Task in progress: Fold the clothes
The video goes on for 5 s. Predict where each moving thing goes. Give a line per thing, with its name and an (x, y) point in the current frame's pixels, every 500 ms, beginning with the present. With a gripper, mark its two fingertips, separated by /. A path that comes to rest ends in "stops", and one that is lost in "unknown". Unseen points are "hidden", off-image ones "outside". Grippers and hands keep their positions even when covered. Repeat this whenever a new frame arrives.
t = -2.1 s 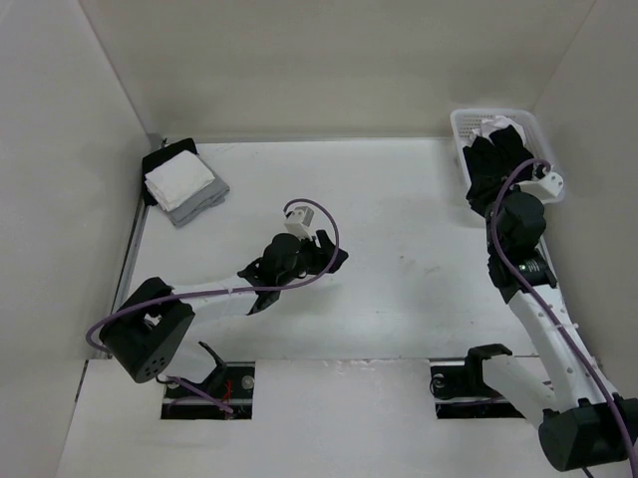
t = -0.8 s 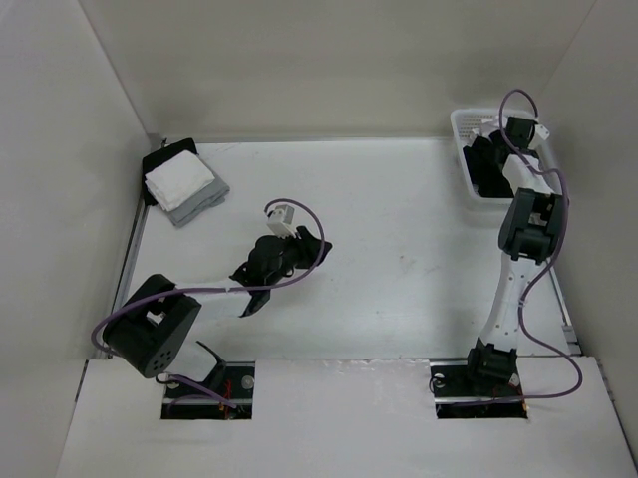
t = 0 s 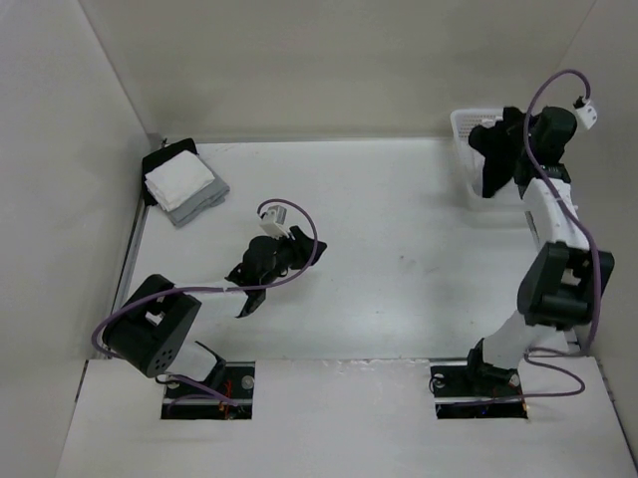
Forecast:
black tank top: (498, 149) (427, 190) (350, 241) (336, 251) (336, 251) (336, 248) (323, 252) (309, 264) (317, 250) (325, 236) (327, 231)
robot's left gripper: (315, 244)/(326, 244) (303, 234)/(312, 233) (279, 238)/(289, 234) (288, 257)/(299, 254) (295, 252)/(307, 248) (302, 238)/(304, 238) (251, 191)/(254, 190) (224, 178)/(227, 177) (298, 147)/(301, 145) (317, 212)/(328, 210) (286, 269)/(301, 263)
robot's right gripper: (519, 120)/(519, 120) (451, 116)/(451, 116) (359, 223)/(367, 226) (345, 277)/(357, 277) (334, 304)/(347, 302) (345, 284)/(345, 284) (412, 224)/(412, 224) (422, 190)/(422, 190) (381, 249)/(381, 249) (408, 244)/(408, 244) (386, 228)/(386, 228)

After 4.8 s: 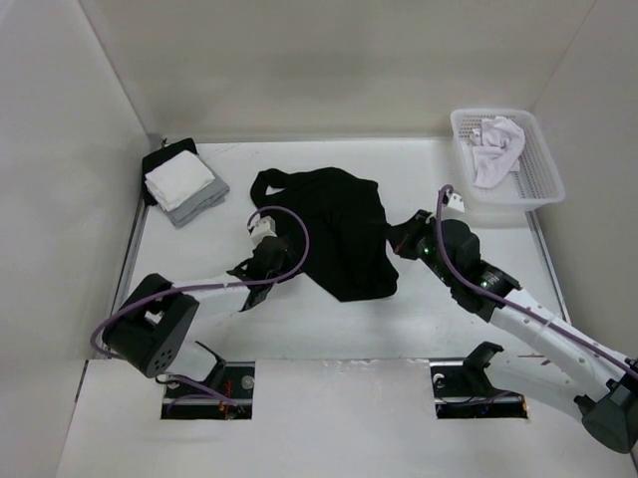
black tank top: (329, 230) (321, 237) (297, 269) (306, 270) stops
robot's left gripper: (289, 265)/(303, 260) (275, 214)/(277, 212) (254, 200)/(256, 198) (278, 193)/(285, 189) (254, 245)/(260, 243) (252, 295)/(261, 290) (258, 293)/(265, 289) (259, 301)/(266, 297) (259, 294)/(262, 292) (254, 282)/(256, 281) (254, 280)/(257, 278)
robot's right gripper: (385, 228)/(385, 228) (371, 243)/(371, 243) (374, 294)/(374, 294) (384, 292)/(384, 292) (394, 278)/(395, 279) (382, 285)/(382, 285) (381, 284)/(384, 284) (383, 289)/(386, 289) (369, 283)/(378, 283) (383, 296)/(393, 298) (381, 305)/(381, 305)

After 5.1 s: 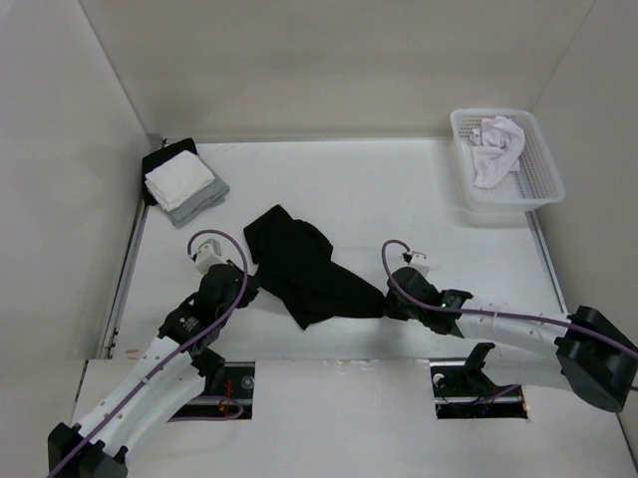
black tank top: (306, 272) (325, 241) (302, 222) (320, 227) (342, 105) (338, 190) (336, 222) (337, 222) (339, 229) (342, 237) (342, 238)
robot's left gripper: (254, 280)/(257, 278) (227, 198)/(230, 196) (143, 143)/(145, 142) (229, 125)/(231, 123) (205, 74)/(207, 72) (251, 265)/(253, 263) (252, 267)/(254, 266) (256, 264)/(258, 262) (257, 259)/(258, 257) (254, 261)/(255, 259) (250, 263)/(252, 261)
robot's right gripper: (381, 305)/(381, 305) (415, 216)/(415, 216) (478, 157)/(478, 157) (404, 118)/(404, 118) (440, 69)/(440, 69) (396, 290)/(398, 290) (377, 275)/(378, 276) (359, 269)/(365, 269) (385, 275)/(385, 275) (392, 309)/(408, 311) (393, 266)/(395, 267)

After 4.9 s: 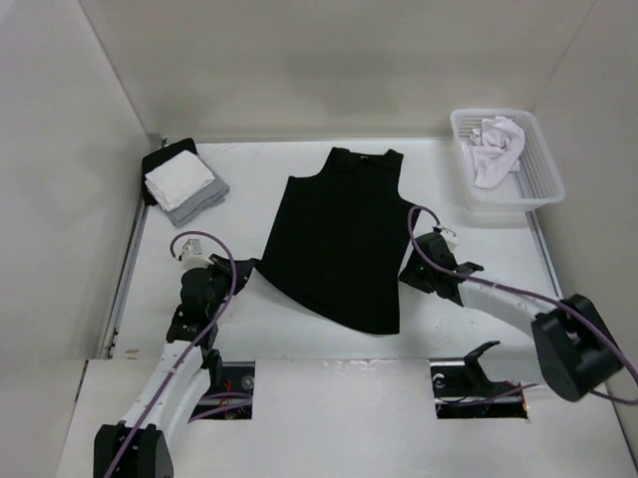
black tank top: (343, 240) (338, 229) (338, 229) (338, 229) (338, 229) (333, 226) (322, 220) (317, 194) (314, 150) (313, 139) (314, 204)
robot's left gripper: (250, 262)/(251, 260) (247, 263)/(249, 261) (244, 254)/(246, 253) (243, 253)/(245, 251) (244, 253)/(246, 251) (239, 231)/(240, 229) (114, 151)/(115, 151) (174, 118)/(176, 116) (203, 89)/(205, 86) (176, 102)/(178, 100) (222, 251)/(224, 249)
robot's right gripper: (400, 275)/(409, 279) (382, 235)/(386, 237) (391, 290)/(400, 294) (390, 300)/(397, 303) (387, 298)/(387, 299) (402, 258)/(402, 258) (526, 142)/(526, 142) (454, 115)/(454, 115) (420, 53)/(420, 53) (446, 102)/(446, 102) (394, 283)/(394, 283)

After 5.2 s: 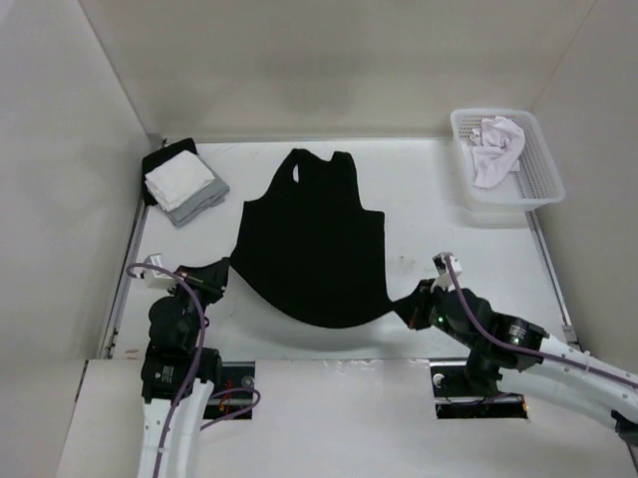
black tank top: (314, 245) (307, 242) (313, 210) (315, 199) (315, 199) (315, 199) (315, 200) (316, 215) (317, 263) (320, 269) (325, 255)
robot's left gripper: (224, 260)/(226, 258) (207, 240)/(209, 238) (236, 142)/(239, 138) (232, 191)/(239, 183) (237, 242)/(244, 231) (242, 237)/(245, 231) (241, 236)/(243, 234) (234, 222)/(235, 220) (198, 201)/(200, 200) (238, 214)/(240, 212) (239, 207)/(240, 205)
robot's right gripper: (389, 303)/(389, 303) (390, 274)/(390, 274) (388, 151)/(388, 151) (386, 192)/(386, 192) (386, 233)/(393, 236) (383, 235)/(390, 240) (383, 234)/(383, 234) (396, 224)/(396, 224) (431, 227)/(431, 227) (405, 212)/(405, 212) (406, 208)/(406, 208)

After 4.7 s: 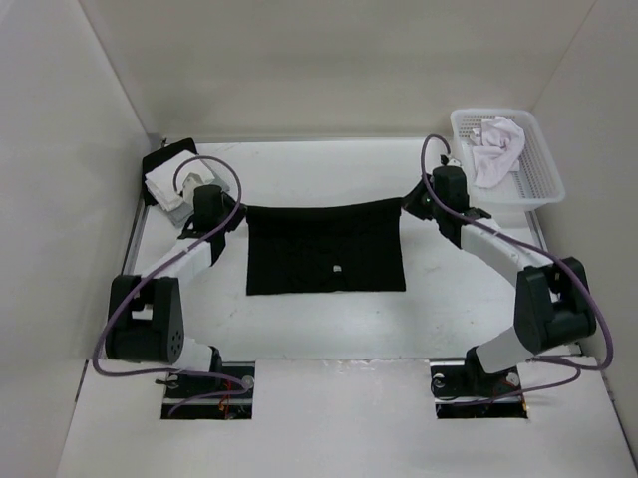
black tank top: (325, 249) (325, 259) (326, 265) (326, 267) (326, 267) (327, 267) (349, 260) (353, 261) (348, 263) stops
robot's left gripper: (243, 207)/(244, 204) (239, 225)/(241, 222) (237, 259)/(239, 257) (236, 274)/(241, 268) (264, 267)/(270, 263) (267, 249)/(273, 245) (273, 246)/(279, 243) (266, 239)/(272, 235) (269, 240)/(275, 236) (308, 242)/(312, 240) (308, 240)/(312, 238)
robot's right gripper: (402, 200)/(402, 200) (406, 230)/(406, 230) (407, 281)/(407, 281) (410, 272)/(419, 278) (402, 263)/(413, 270) (394, 265)/(395, 266) (420, 234)/(420, 234) (341, 239)/(342, 239) (330, 255)/(331, 255) (325, 277)/(325, 277) (325, 284)/(325, 284)

